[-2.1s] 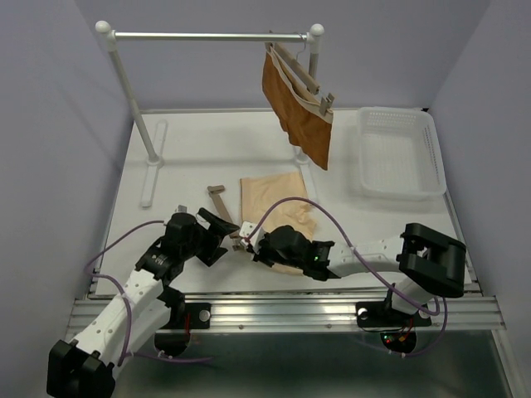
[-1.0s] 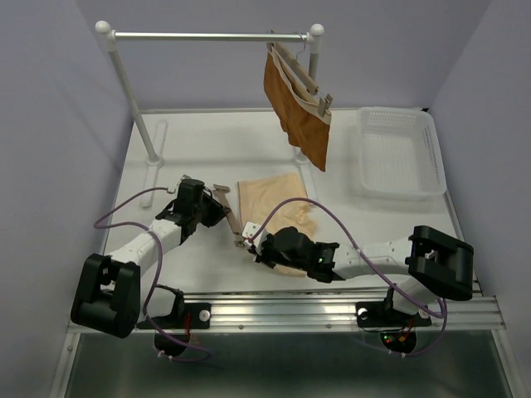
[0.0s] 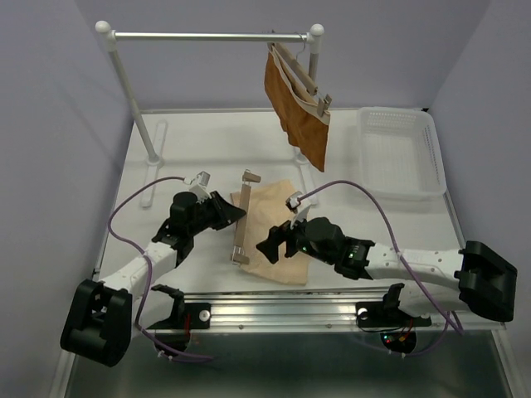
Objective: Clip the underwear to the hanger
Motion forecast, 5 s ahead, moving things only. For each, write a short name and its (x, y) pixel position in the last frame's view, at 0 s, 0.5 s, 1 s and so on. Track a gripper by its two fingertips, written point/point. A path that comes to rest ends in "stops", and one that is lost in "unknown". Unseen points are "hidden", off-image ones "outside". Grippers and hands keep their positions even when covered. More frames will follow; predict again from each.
wooden clip hanger: (242, 218) (245, 221) (247, 224) (247, 226) (246, 229) (246, 229) (246, 230) (250, 234) (250, 232) (252, 231) (251, 237)
beige underwear: (273, 233) (272, 237) (272, 240) (272, 241) (271, 243) (271, 243) (272, 243) (274, 243) (275, 244) (275, 246) (277, 250)
robot's left gripper: (242, 212)/(244, 211) (246, 216)/(248, 216) (247, 219)/(249, 219) (247, 220)/(248, 220) (246, 223)/(247, 223) (246, 223)/(247, 223) (245, 225)/(249, 224) (238, 222)/(252, 219) (232, 211)/(248, 207) (231, 199)/(247, 194) (241, 192)/(253, 193)
robot's right gripper: (256, 244)/(276, 230) (259, 225)/(275, 220) (252, 209)/(262, 206) (247, 210)/(252, 209) (245, 212)/(248, 212) (244, 211)/(245, 212) (245, 212)/(246, 213) (248, 216)/(249, 217) (249, 217)/(250, 217) (251, 217)/(251, 216) (250, 226)/(249, 225)

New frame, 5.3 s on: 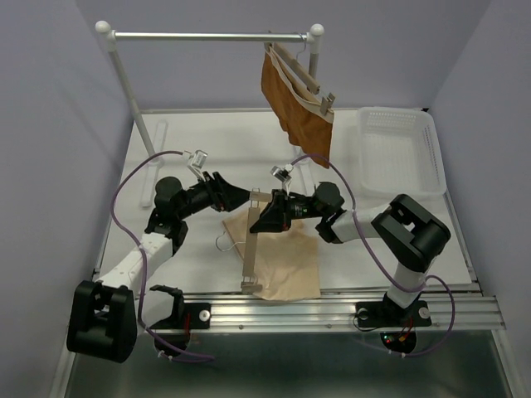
wooden clip hanger: (251, 240) (253, 237) (255, 238) (252, 238) (248, 239) (243, 239) (240, 236) stops
robot's right gripper: (249, 228)/(248, 227) (250, 223)/(250, 222) (253, 224)/(253, 223) (248, 221)/(247, 221) (242, 226)/(242, 225) (240, 225)/(239, 225) (236, 220)/(236, 219) (235, 217)/(236, 217) (236, 216)/(236, 215) (235, 220)/(235, 219) (236, 222)/(236, 221)

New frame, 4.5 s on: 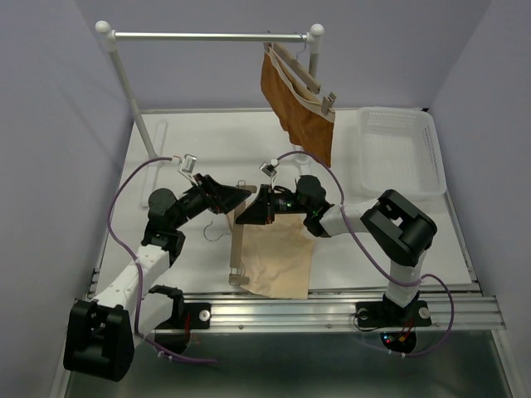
robot's left gripper: (239, 188)/(250, 191) (240, 187)/(250, 190) (239, 187)/(249, 190) (240, 187)/(249, 189) (242, 188)/(244, 188) (241, 187)/(241, 187) (238, 187)/(238, 187) (234, 190)/(234, 190) (227, 194)/(228, 193) (228, 194)/(228, 194) (227, 184)/(227, 184)
robot's right gripper: (235, 220)/(235, 219) (236, 222)/(236, 221) (235, 222)/(236, 221) (235, 222)/(236, 221) (236, 223)/(236, 222) (235, 223)/(237, 220) (239, 219)/(248, 211) (263, 229)/(277, 221) (259, 215)/(274, 213) (265, 205)/(284, 208) (277, 210)/(298, 211)

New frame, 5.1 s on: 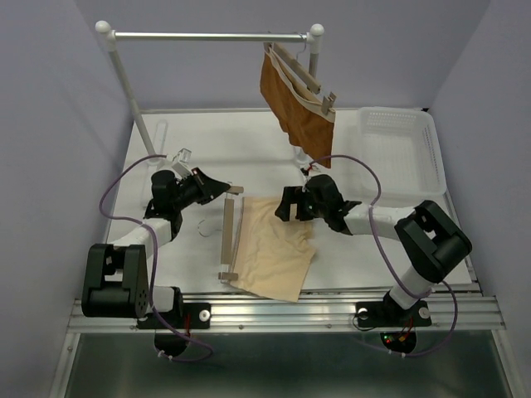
robot's right gripper: (275, 212)/(296, 210) (254, 195)/(269, 178) (249, 200)/(259, 182) (245, 201)/(250, 189) (250, 204)/(250, 204) (253, 205)/(253, 205) (248, 200)/(248, 200) (246, 196)/(246, 196) (248, 193)/(248, 193) (250, 185)/(250, 185) (251, 184)/(251, 184)

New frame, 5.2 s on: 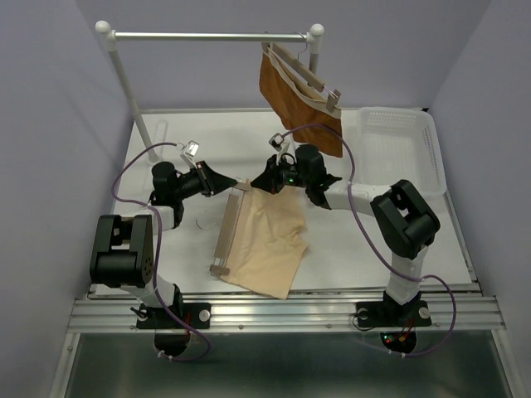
wooden clip hanger: (227, 228) (228, 230) (229, 229) (229, 226) (229, 225) (228, 227) (228, 227) (228, 223) (232, 214) (242, 204) (248, 198)
beige underwear: (265, 240) (267, 240) (269, 239) (268, 236) (268, 236) (267, 237) (267, 237) (265, 236) (266, 233) (270, 229) (272, 224)
robot's left gripper: (235, 180)/(236, 180) (234, 184)/(237, 184) (233, 186)/(240, 185) (225, 186)/(238, 183) (195, 207)/(213, 192) (190, 230)/(207, 212) (196, 230)/(205, 221) (201, 218)/(201, 218) (207, 203)/(207, 203) (225, 188)/(225, 188) (233, 175)/(233, 175)
robot's right gripper: (251, 183)/(251, 183) (252, 183)/(252, 183) (252, 183)/(252, 183) (253, 182)/(253, 182) (253, 180)/(253, 180) (253, 183)/(253, 183) (253, 184)/(253, 184) (254, 183)/(254, 183) (253, 178)/(254, 178) (251, 179)/(256, 176) (260, 171)/(274, 166)

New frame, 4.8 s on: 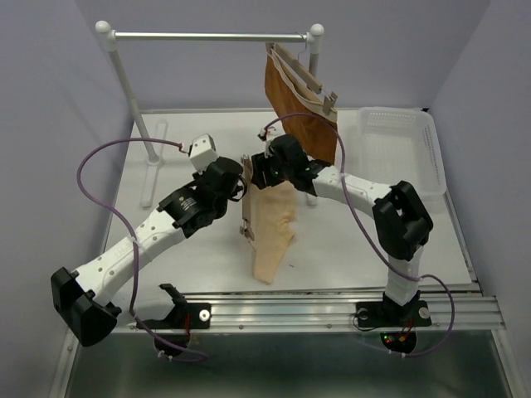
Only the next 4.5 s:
wooden clip hanger: (246, 197) (251, 199) (256, 197) (260, 200) (261, 201) (257, 196) (256, 195) (251, 197) stops
beige underwear: (272, 225) (273, 224) (274, 221) (274, 221) (273, 220) (268, 218) (265, 216) (258, 217) (255, 216) (259, 215)
robot's left gripper: (229, 178)/(229, 178) (232, 177)/(232, 177) (234, 176)/(234, 176) (236, 178)/(236, 178) (236, 178)/(236, 178) (237, 176)/(237, 176) (239, 175)/(239, 175) (238, 178)/(238, 178) (235, 176)/(235, 176) (225, 179)/(252, 164)
robot's right gripper: (253, 180)/(265, 175) (266, 179)/(279, 173) (253, 216)/(267, 202) (246, 216)/(263, 202) (245, 210)/(258, 202) (251, 201)/(253, 200) (250, 200)/(252, 199) (247, 202)/(249, 200) (243, 200)/(245, 199) (249, 195)/(251, 194)

